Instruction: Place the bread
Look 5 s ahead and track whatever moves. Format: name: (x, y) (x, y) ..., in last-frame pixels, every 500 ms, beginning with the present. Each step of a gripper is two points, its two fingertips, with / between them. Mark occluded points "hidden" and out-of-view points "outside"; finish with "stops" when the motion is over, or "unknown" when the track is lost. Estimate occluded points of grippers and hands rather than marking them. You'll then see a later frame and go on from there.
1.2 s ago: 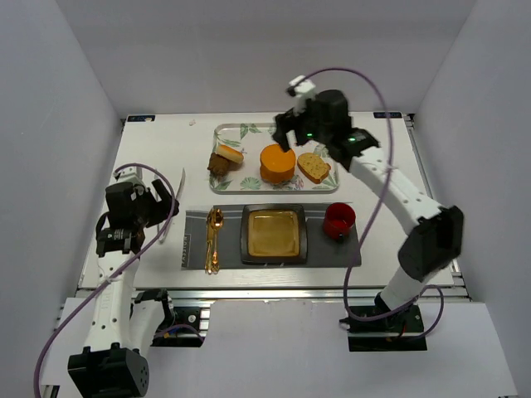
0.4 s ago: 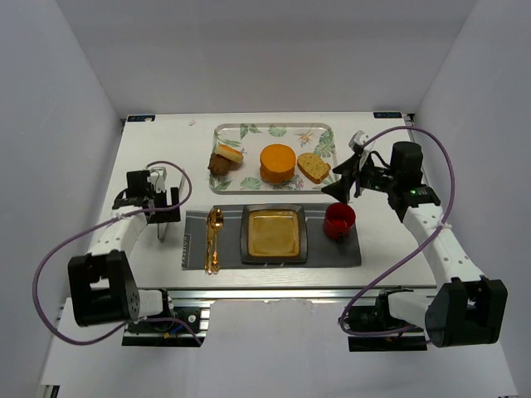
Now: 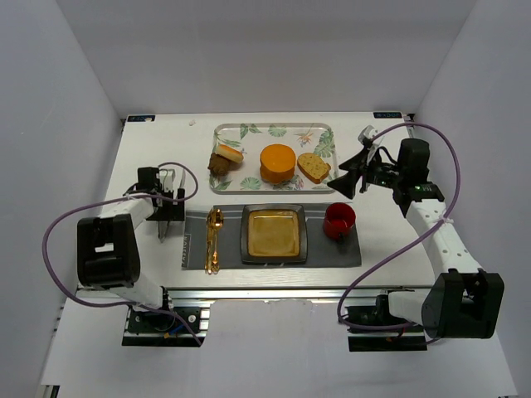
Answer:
metal serving tongs: (168, 205) (174, 190) (189, 170) (223, 172) (240, 175) (242, 177) (238, 196) (233, 230) (224, 216) (200, 193) (168, 181)
round orange bread: (277, 163) (277, 163) (277, 163) (277, 163) (277, 163) (279, 159) (280, 178) (278, 223) stops
robot's left gripper: (158, 218)/(181, 219) (168, 211)/(171, 211) (190, 179)/(200, 178) (217, 183)/(227, 180) (235, 183)/(245, 180) (244, 177)/(245, 177) (236, 219)/(237, 218) (227, 245)/(236, 243) (216, 217)/(226, 216) (200, 202)/(207, 201) (158, 186)/(166, 183)
robot's right gripper: (327, 182)/(338, 166) (333, 179)/(345, 163) (334, 178)/(345, 164) (333, 177)/(344, 162) (334, 177)/(345, 162) (334, 177)/(345, 162) (333, 177)/(344, 162) (333, 178)/(343, 163) (333, 183)/(346, 166) (333, 181)/(346, 165) (320, 169)/(339, 159)

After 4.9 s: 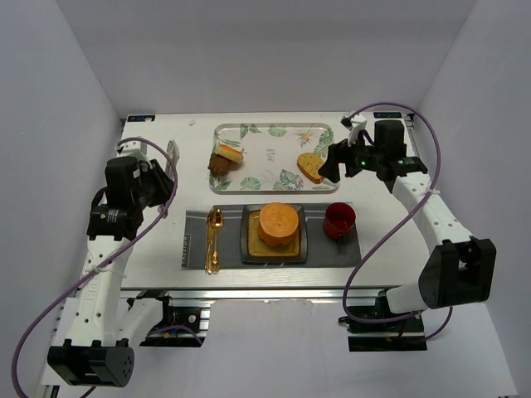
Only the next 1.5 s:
metal serving tongs: (168, 178) (165, 189) (162, 199) (160, 207)
robot's left gripper: (168, 187)/(175, 184) (152, 188)/(160, 185) (145, 220)/(154, 216) (147, 218)/(166, 210)

